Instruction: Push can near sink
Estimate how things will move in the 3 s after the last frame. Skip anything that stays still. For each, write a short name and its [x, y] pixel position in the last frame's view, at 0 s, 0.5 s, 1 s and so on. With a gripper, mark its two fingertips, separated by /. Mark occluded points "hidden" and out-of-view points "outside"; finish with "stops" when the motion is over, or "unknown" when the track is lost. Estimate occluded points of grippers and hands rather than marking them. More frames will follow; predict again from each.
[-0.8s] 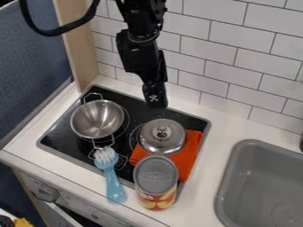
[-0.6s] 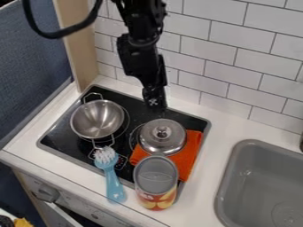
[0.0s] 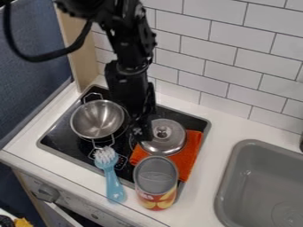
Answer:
orange-labeled can: [156, 183] [156, 183] [156, 183] [156, 183] [166, 184] [184, 176] [203, 167]
orange cloth: [168, 153] [168, 153] [168, 153] [168, 153] [168, 153] [170, 149] [172, 146]
black robot gripper: [142, 141]/[145, 136] [124, 172]/[128, 167] [122, 191]/[126, 186] [125, 209]/[129, 203] [149, 213]/[151, 207] [168, 204]/[171, 199] [188, 195]/[190, 190]

